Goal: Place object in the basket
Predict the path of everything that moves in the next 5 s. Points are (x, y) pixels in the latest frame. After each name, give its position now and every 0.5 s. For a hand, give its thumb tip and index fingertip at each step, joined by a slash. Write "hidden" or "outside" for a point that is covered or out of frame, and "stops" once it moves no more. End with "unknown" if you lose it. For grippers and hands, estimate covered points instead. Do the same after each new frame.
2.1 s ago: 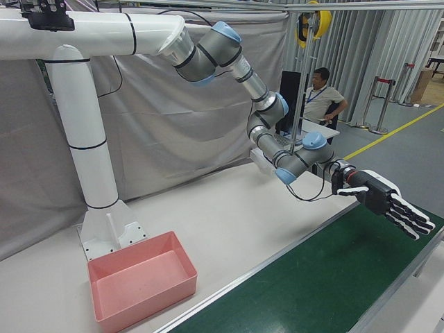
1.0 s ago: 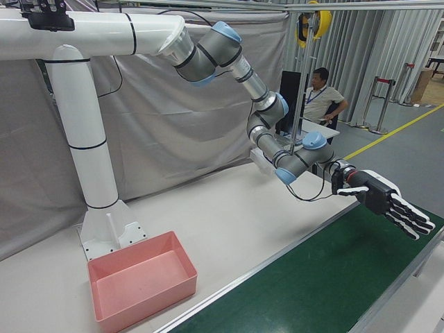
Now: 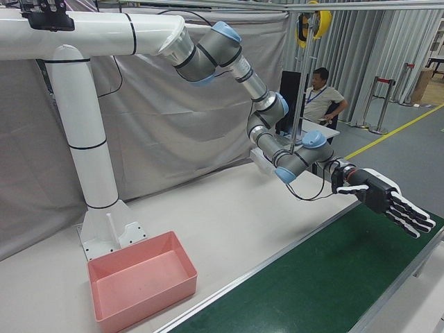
drink bottle with yellow cap: hidden hidden hidden (200, 332) (206, 331) (217, 329) (226, 326) (234, 323) (241, 320) (247, 317) (254, 313)
five-fingered robot hand: (337, 189)/(429, 216) (337, 189)/(429, 216) (337, 189)/(429, 216) (337, 189)/(429, 216) (332, 194)/(425, 226) (323, 205)/(418, 244) (315, 212)/(413, 257) (307, 218)/(410, 267) (304, 222)/(408, 272) (304, 224)/(407, 274) (303, 227)/(407, 276)

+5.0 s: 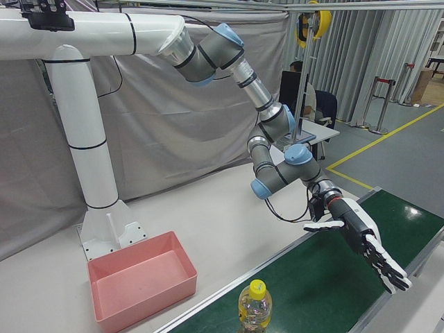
drink bottle with yellow cap: (255, 313) (263, 309) (272, 304) (279, 300) (285, 296) (291, 291) (297, 287) (287, 273) (275, 257) (218, 252) (170, 246)
five-fingered robot hand: (303, 227)/(407, 276) (296, 235)/(396, 288) (288, 243)/(385, 299) (282, 248)/(377, 308) (280, 249)/(374, 312) (278, 263)/(343, 315) (277, 280)/(306, 318) (267, 272)/(286, 298) (255, 258)/(268, 274) (201, 252)/(212, 274) (159, 239)/(161, 267)

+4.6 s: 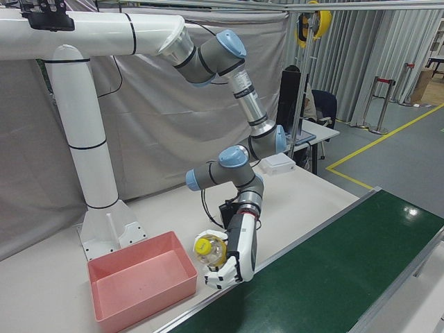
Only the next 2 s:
drink bottle with yellow cap: (212, 251) (165, 246) (137, 245) (156, 256) (174, 267)
five-fingered robot hand: (195, 251)/(205, 275) (155, 237)/(156, 266) (126, 225)/(119, 262) (123, 216)/(116, 270) (121, 208)/(114, 278)

